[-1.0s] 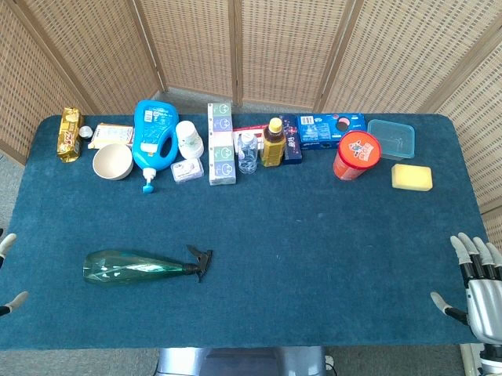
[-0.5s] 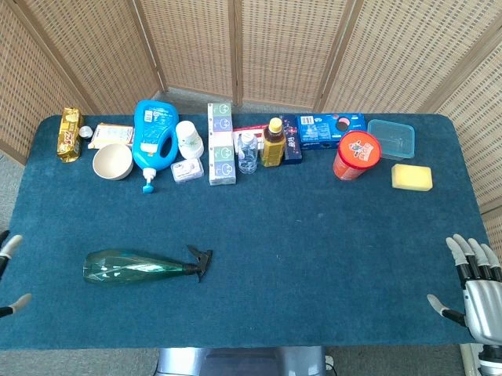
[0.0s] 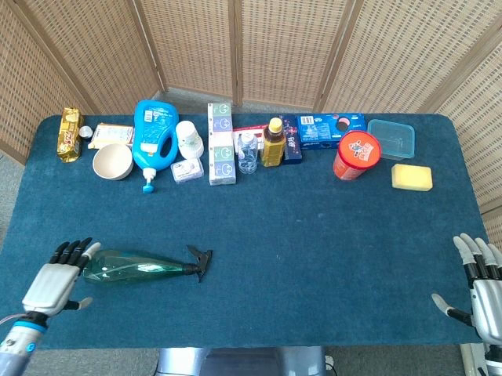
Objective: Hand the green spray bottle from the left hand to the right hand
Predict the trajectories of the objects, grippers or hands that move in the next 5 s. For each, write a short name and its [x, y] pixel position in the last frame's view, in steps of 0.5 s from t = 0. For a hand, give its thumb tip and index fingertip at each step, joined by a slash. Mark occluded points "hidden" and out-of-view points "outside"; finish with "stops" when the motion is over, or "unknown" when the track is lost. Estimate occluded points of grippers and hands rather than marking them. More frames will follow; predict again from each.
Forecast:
green spray bottle: [144, 266] [144, 266] [143, 265] [145, 257] [139, 249] [161, 244] [207, 233] [260, 228] [272, 225] stops
left robot hand: [91, 299]/[99, 245] [117, 294]/[126, 240] [125, 287]/[130, 245] [130, 279]/[133, 240] [134, 272]/[134, 228] [159, 268]/[162, 221] [200, 261]/[209, 212] [244, 256]/[255, 208] [259, 255]/[270, 208] stops
right robot hand: [433, 295]/[455, 238] [437, 295]/[460, 237] [438, 295]/[464, 237] [435, 297]/[459, 239] [404, 294]/[421, 231] [367, 288]/[374, 217] [333, 268]/[331, 191] [318, 244]/[309, 164] [292, 244]/[283, 157] [285, 232]/[285, 166] [286, 225]/[290, 172]

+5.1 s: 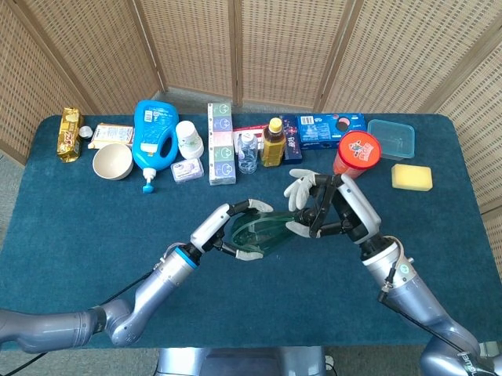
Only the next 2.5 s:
green spray bottle: [275, 226] [277, 228] [273, 229] [302, 236] [318, 230] [331, 229]
left robot hand: [262, 255]/[272, 209] [262, 261]/[271, 195] [249, 259]/[258, 190] [190, 237]/[189, 170] [121, 234]/[115, 171] [45, 252]/[30, 190]
right robot hand: [286, 225]/[290, 172] [287, 225]/[292, 172] [290, 224]/[296, 172] [300, 223]/[309, 174] [319, 217]/[333, 171] [329, 219]/[346, 171]

